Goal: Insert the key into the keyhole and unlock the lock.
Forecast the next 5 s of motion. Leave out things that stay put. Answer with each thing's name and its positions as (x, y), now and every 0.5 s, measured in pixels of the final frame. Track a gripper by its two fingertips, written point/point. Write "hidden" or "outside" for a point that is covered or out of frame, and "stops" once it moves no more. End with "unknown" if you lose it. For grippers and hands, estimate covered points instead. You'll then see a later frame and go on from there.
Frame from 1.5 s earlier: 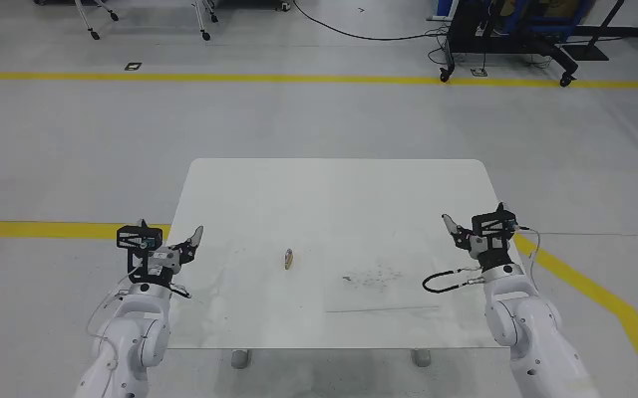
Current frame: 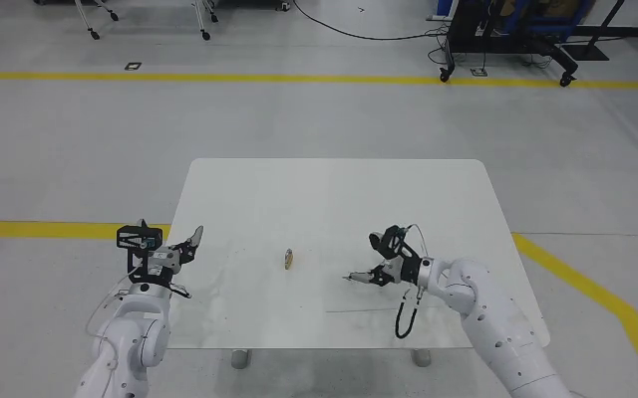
small silver key: (347, 279) (347, 278) (348, 278) (350, 274) (349, 270) (349, 268) (350, 265) (352, 262) (355, 257) (359, 252) (364, 246)
robot's left gripper: (143, 222)/(207, 229) (143, 222)/(207, 229) (143, 222)/(207, 229) (143, 222)/(207, 229) (143, 222)/(207, 229) (219, 215)/(272, 246) (290, 211)/(327, 258) (312, 229)/(340, 278) (315, 232)/(340, 281) (232, 177)/(289, 203) (227, 176)/(284, 201)
robot's right gripper: (350, 280)/(371, 238) (344, 285)/(351, 260) (345, 279)/(346, 274) (348, 272)/(348, 272) (349, 268)/(349, 268) (346, 267)/(346, 266) (349, 267)/(349, 266) (352, 263)/(352, 262) (357, 252)/(357, 252) (372, 238)/(373, 238) (372, 240)/(372, 240)

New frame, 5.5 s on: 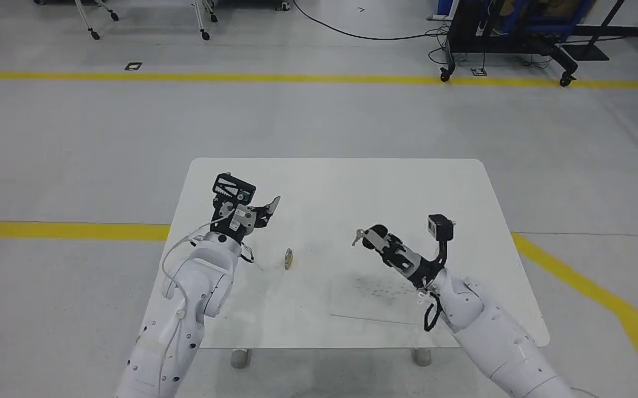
small silver key: (358, 236) (362, 230) (362, 230) (354, 231) (351, 229) (352, 228) (351, 226) (342, 217) (329, 215) (332, 252) (337, 265)
robot's left gripper: (227, 176)/(284, 201) (238, 188)/(288, 198) (327, 220)/(326, 193) (331, 219)/(339, 214) (344, 227)/(350, 226) (349, 230)/(353, 230) (351, 232)/(352, 232) (338, 216)/(339, 216) (326, 214)/(326, 214) (333, 261)/(333, 261) (337, 274)/(338, 274)
robot's right gripper: (365, 231)/(365, 231) (369, 225)/(369, 225) (369, 225)/(369, 225) (355, 228)/(355, 228) (358, 225)/(358, 225) (361, 222)/(360, 222) (360, 223)/(360, 223) (367, 229)/(358, 220) (375, 235)/(360, 222) (374, 234)/(357, 230) (351, 257)/(343, 256)

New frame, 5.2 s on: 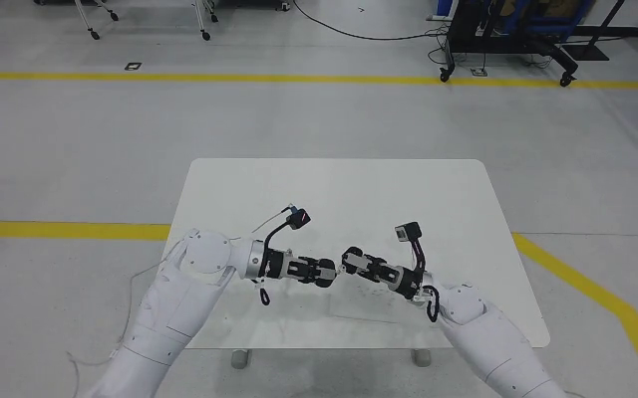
small silver key: (339, 270) (339, 270) (340, 271) (348, 259) (361, 239) (365, 229) (365, 226) stops
robot's left gripper: (338, 275)/(338, 275) (338, 276)/(339, 276) (338, 276)/(339, 276) (323, 257)/(338, 258) (303, 227)/(322, 219) (300, 217)/(320, 213) (294, 225)/(326, 235) (268, 244)/(309, 275) (266, 251)/(305, 280) (281, 251)/(299, 261) (293, 254)/(294, 255)
robot's right gripper: (347, 257)/(343, 256) (341, 266)/(340, 266) (340, 269)/(340, 269) (348, 263)/(348, 263) (370, 226)/(370, 226) (371, 224)/(371, 224) (368, 219)/(368, 219) stops

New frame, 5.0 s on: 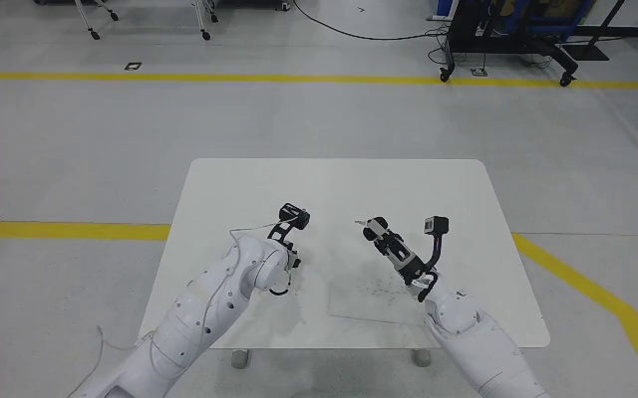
small silver key: (364, 223) (364, 223) (364, 223) (346, 216) (334, 214) (345, 214) (339, 214) (339, 215) (340, 219) (339, 224) (339, 228)
brass padlock: hidden (307, 240) (307, 229) (317, 232) (321, 233) (317, 240) (321, 248) (319, 243) (317, 234) (315, 225) (315, 219)
robot's left gripper: (293, 254)/(294, 255) (305, 234)/(305, 234) (305, 222)/(305, 222) (323, 233)/(323, 233) (326, 233)/(327, 233) (319, 227)/(319, 227) (329, 240)/(329, 240) (325, 233)/(325, 233) (315, 224)/(315, 224) (314, 214)/(315, 214) (316, 210)/(316, 210)
robot's right gripper: (368, 220)/(368, 220) (368, 220)/(368, 220) (368, 220)/(368, 220) (343, 211)/(343, 211) (339, 211)/(339, 211) (348, 216)/(347, 216) (342, 212)/(342, 212) (341, 213)/(341, 213) (341, 232)/(341, 232) (343, 229)/(343, 229) (342, 226)/(342, 226)

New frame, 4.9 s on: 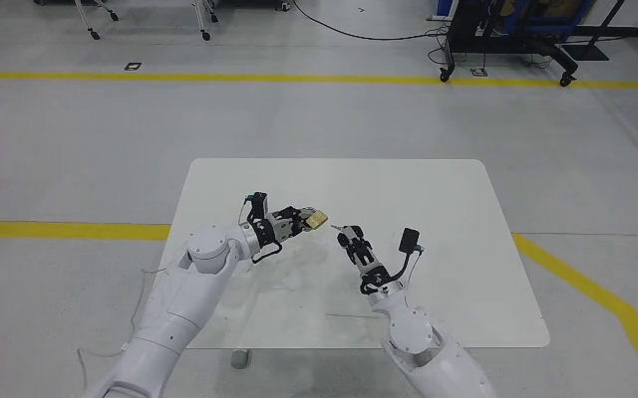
small silver key: (339, 228) (337, 229) (334, 230) (334, 231) (333, 232) (338, 230) (357, 222) (349, 226) (342, 230) stops
brass padlock: (314, 218) (317, 223) (315, 222) (316, 223) (316, 224) (316, 221) (312, 208) (315, 210) (319, 211) (323, 213) (329, 217)
robot's left gripper: (316, 210)/(316, 210) (320, 214)/(320, 214) (318, 213)/(318, 213) (319, 215)/(320, 214) (320, 215)/(320, 215) (321, 216)/(321, 215) (317, 203)/(317, 203) (319, 203)/(319, 203) (320, 201)/(320, 201) (324, 202)/(324, 202) (330, 207)/(330, 206)
robot's right gripper: (345, 226)/(345, 226) (343, 225)/(343, 225) (341, 227)/(341, 227) (340, 227)/(340, 227) (340, 227)/(340, 227) (339, 227)/(339, 227) (365, 219)/(365, 219) (353, 224)/(353, 224) (346, 230)/(346, 230) (349, 232)/(349, 232) (355, 230)/(355, 230)

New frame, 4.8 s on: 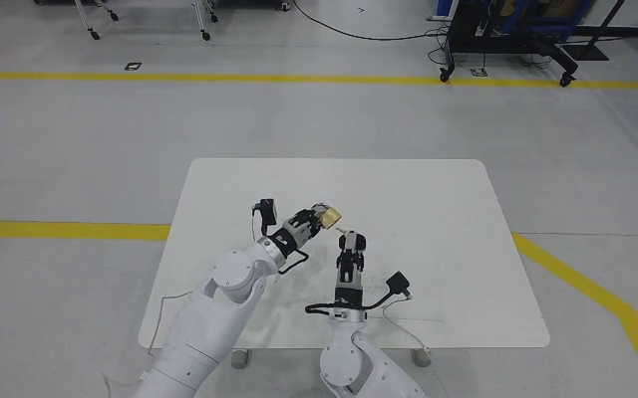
robot's left gripper: (328, 205)/(328, 205) (332, 208)/(332, 208) (334, 210)/(334, 209) (334, 209)/(334, 209) (323, 203)/(323, 202) (314, 200)/(314, 200) (323, 208)/(323, 208) (316, 204)/(316, 204) (320, 207)/(320, 207) (322, 208)/(322, 208) (325, 209)/(325, 209)
robot's right gripper: (352, 231)/(352, 231) (355, 231)/(355, 231) (358, 229)/(358, 229) (351, 230)/(351, 230) (343, 224)/(343, 224) (348, 224)/(348, 224) (336, 230)/(337, 230) stops

